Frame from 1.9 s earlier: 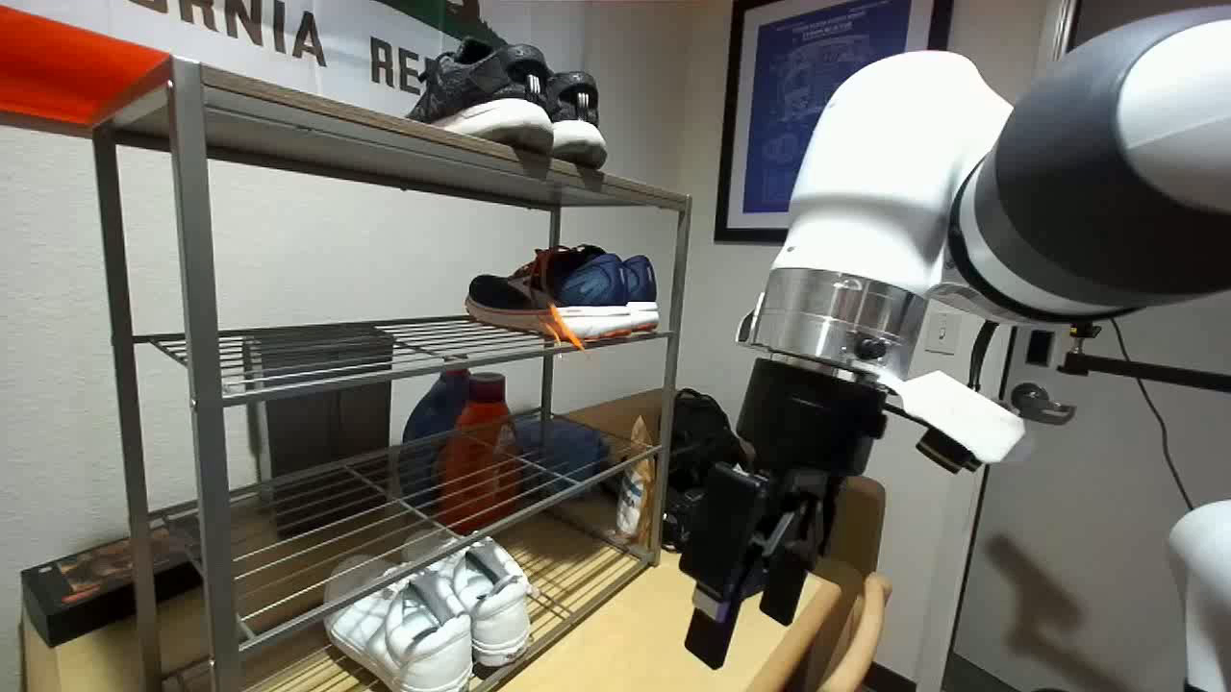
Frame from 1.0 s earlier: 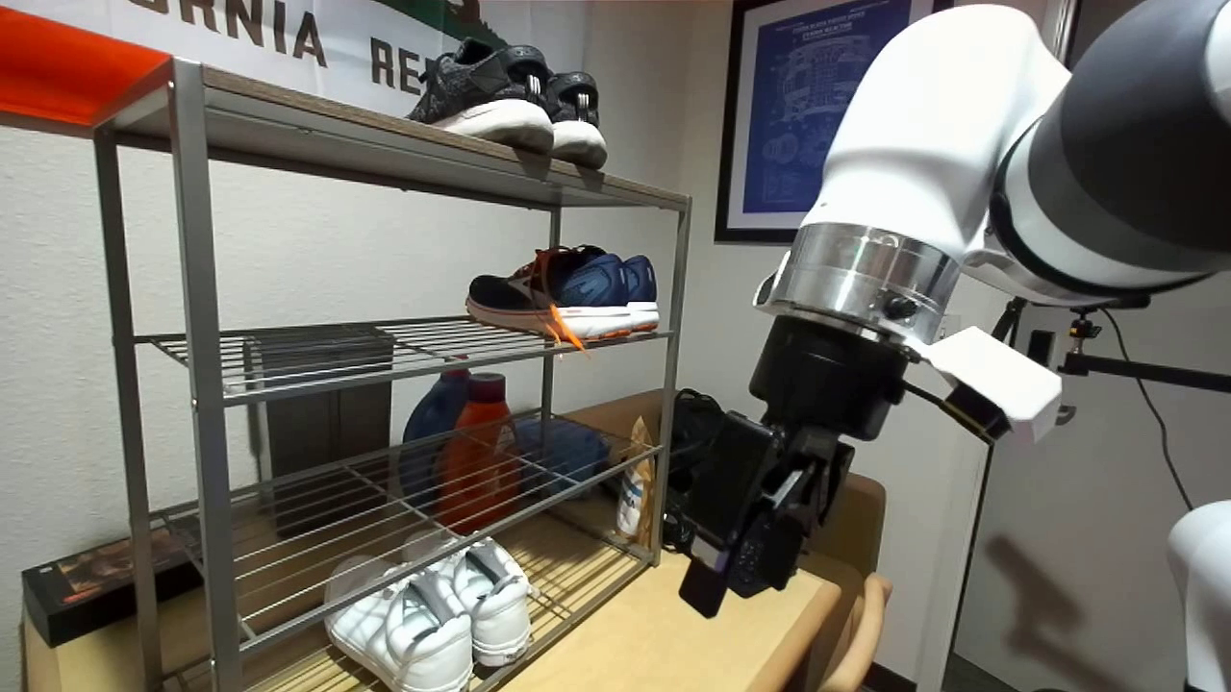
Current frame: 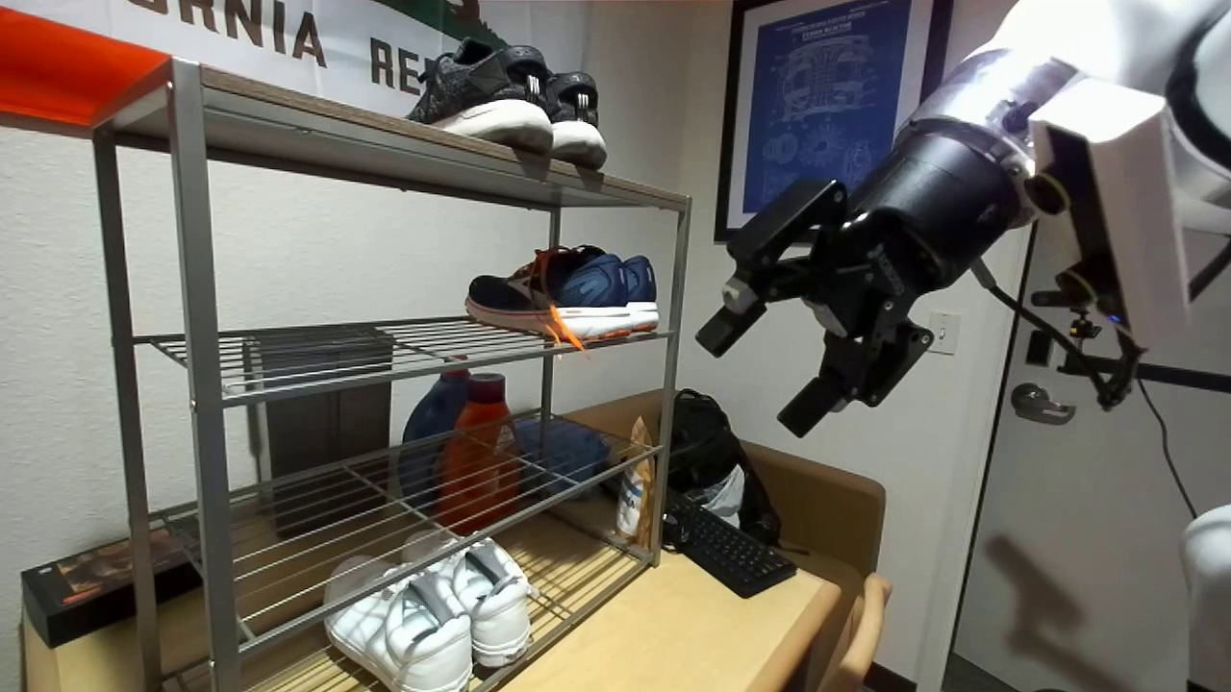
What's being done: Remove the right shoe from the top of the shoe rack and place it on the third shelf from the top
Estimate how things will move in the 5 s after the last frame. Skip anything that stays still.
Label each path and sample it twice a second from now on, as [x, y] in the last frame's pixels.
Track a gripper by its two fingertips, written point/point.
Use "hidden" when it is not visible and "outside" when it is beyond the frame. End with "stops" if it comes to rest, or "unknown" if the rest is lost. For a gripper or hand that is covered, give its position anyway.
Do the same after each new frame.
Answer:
gripper: [780, 422]/[707, 348] [784, 422]/[708, 350] [746, 365]/[679, 269] [722, 278]/[679, 169] [726, 195]/[703, 90] [703, 162]/[691, 69] [691, 167]/[679, 77] [685, 141]/[680, 47] [664, 134]/[666, 50] [661, 85]/[670, 8] [643, 88]/[648, 20]

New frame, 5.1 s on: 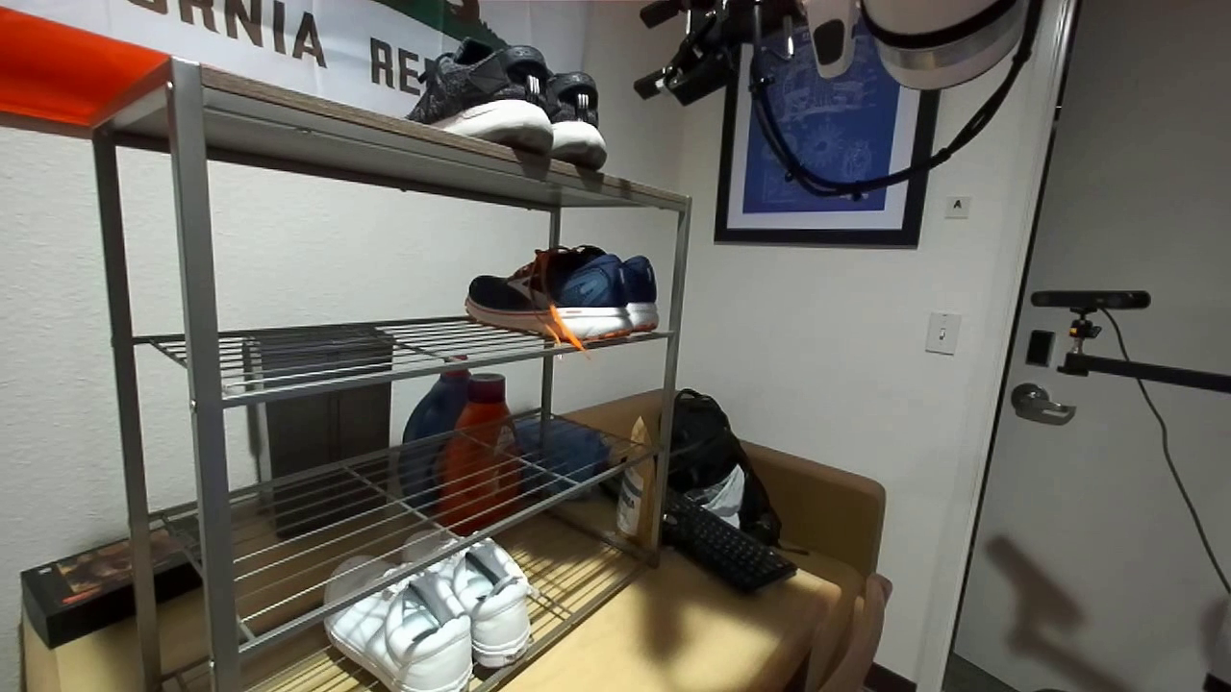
dark gray sneaker with white sole: [566, 121] [566, 121] [566, 121] [566, 121] [566, 121] [565, 120] [563, 119] [561, 118] [579, 120] [615, 126] [638, 127]
gripper: [640, 89]/[646, 21] [635, 109]/[636, 40] [630, 133]/[628, 64] [628, 125]/[627, 57] [608, 118]/[612, 56] [582, 100]/[586, 41] [573, 90]/[574, 66] [574, 86]/[575, 71] [610, 86]/[610, 71] [665, 90]/[666, 75] [691, 88]/[691, 71]

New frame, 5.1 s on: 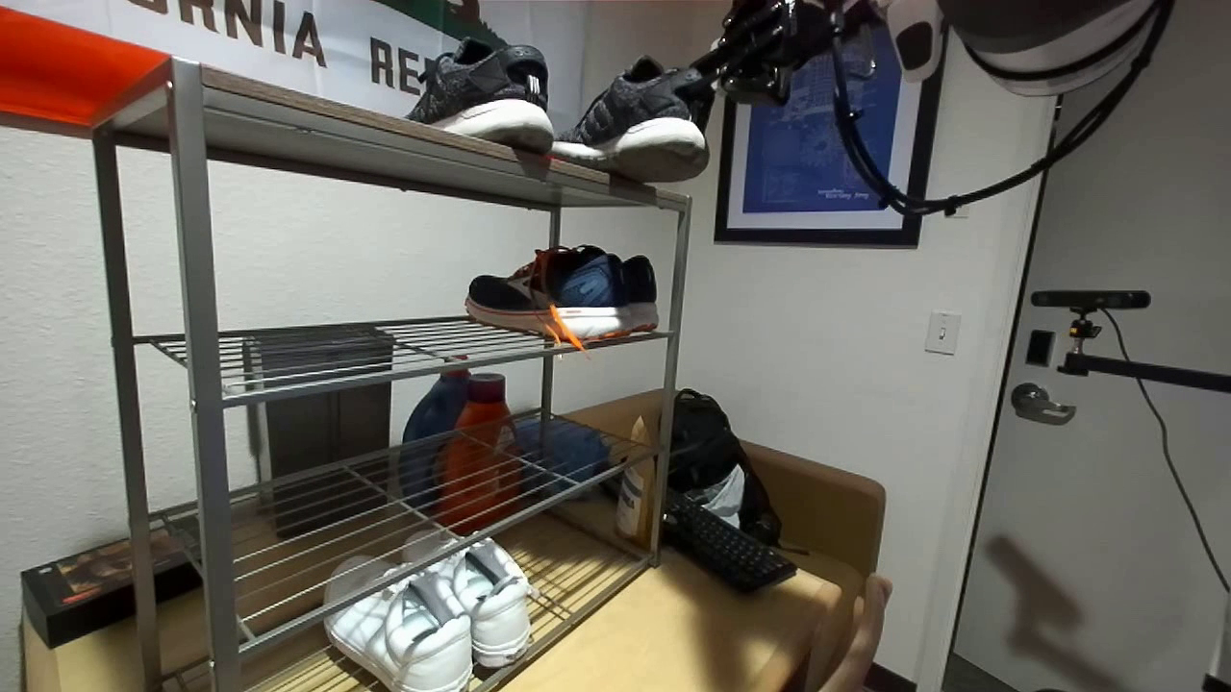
dark gray sneaker with white sole: [642, 127] [659, 127] [673, 125] [682, 126] [691, 132] [698, 138] [704, 140] [710, 140] [716, 140] [722, 143] [728, 148]
gripper: [695, 91]/[695, 73] [717, 92]/[715, 73] [737, 82]/[735, 62] [750, 82]/[747, 62] [761, 94]/[758, 73] [771, 101]/[767, 81] [779, 104]/[775, 83] [785, 103]/[781, 81] [792, 99]/[787, 77] [802, 99]/[798, 77] [807, 104]/[802, 82]

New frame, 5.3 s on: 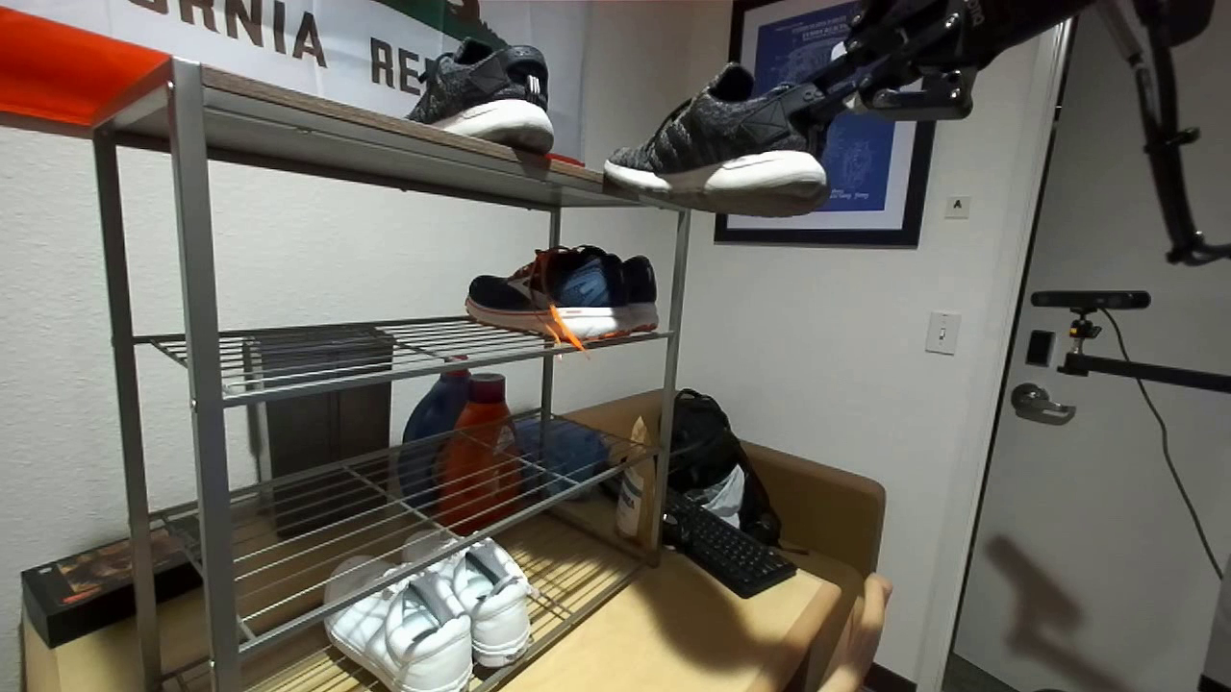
dark gray sneaker with white sole: [731, 150] [757, 205] [773, 229] [760, 261] [746, 294] [721, 315] [704, 326] [692, 336] [679, 344] [665, 361] [653, 386]
gripper: [813, 110]/[807, 88] [825, 114]/[818, 91] [827, 122]/[820, 100] [817, 155]/[809, 134] [792, 205]/[784, 185] [764, 237]/[757, 218] [745, 250]/[739, 231] [735, 276]/[728, 258] [714, 272]/[708, 254] [696, 303]/[689, 286] [673, 331]/[665, 314]

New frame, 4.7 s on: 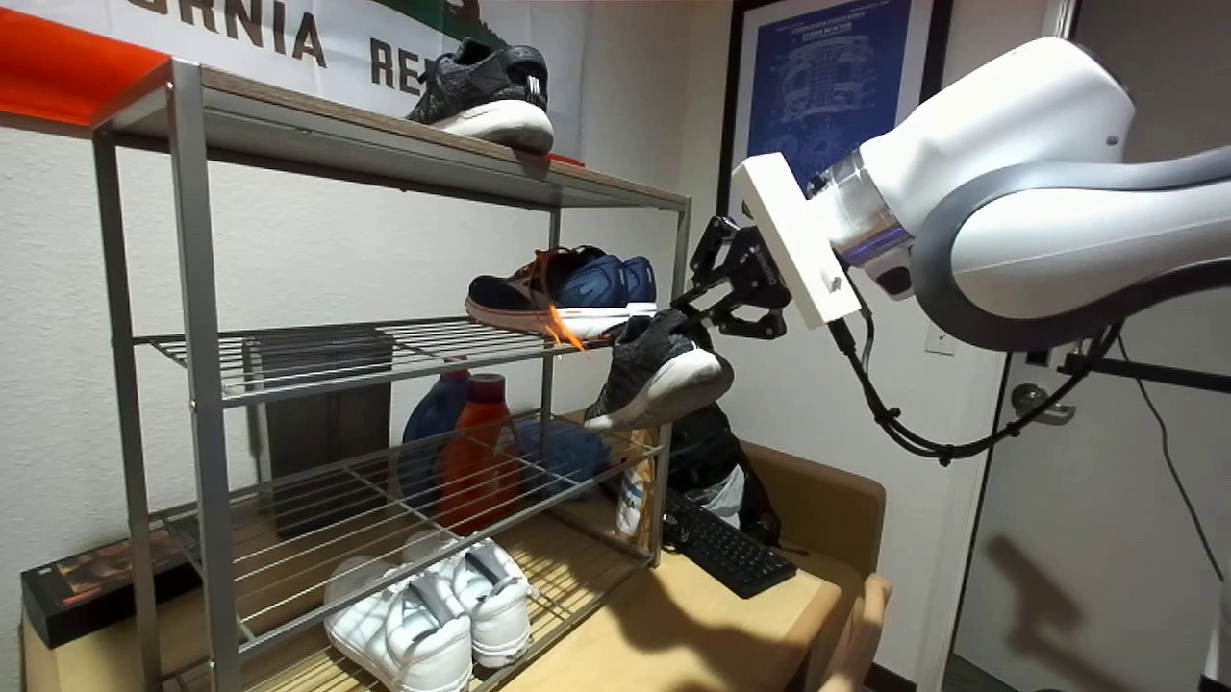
dark gray sneaker with white sole: [660, 375] [647, 396] [637, 410] [608, 419] [579, 415] [567, 422] [554, 429] stops
gripper: [685, 322]/[677, 305] [671, 335]/[663, 318] [665, 349]/[656, 332] [639, 358]/[629, 341] [618, 357]/[609, 339] [608, 385]/[600, 368] [601, 390]/[593, 373] [602, 379]/[595, 362] [603, 379]/[596, 362] [597, 367]/[591, 351] [593, 371]/[586, 355]

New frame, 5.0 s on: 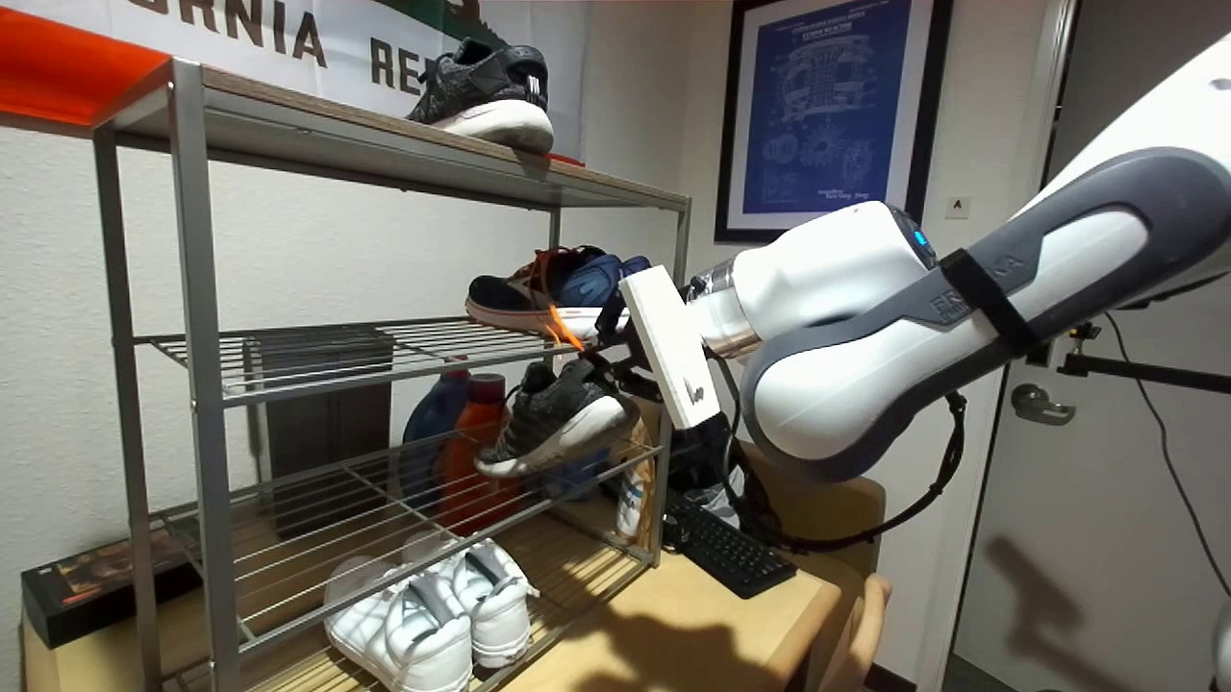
dark gray sneaker with white sole: [554, 421] [546, 430] [540, 439] [536, 445] [531, 438] stops
gripper: [593, 371]/[586, 355] [594, 382]/[586, 366] [605, 437]/[596, 423] [603, 434]/[593, 420] [591, 420]/[583, 406] [585, 412]/[576, 398] [584, 426]/[575, 412] [573, 431]/[565, 417] [576, 438]/[558, 410] [587, 450]/[550, 391] [605, 468]/[563, 407]

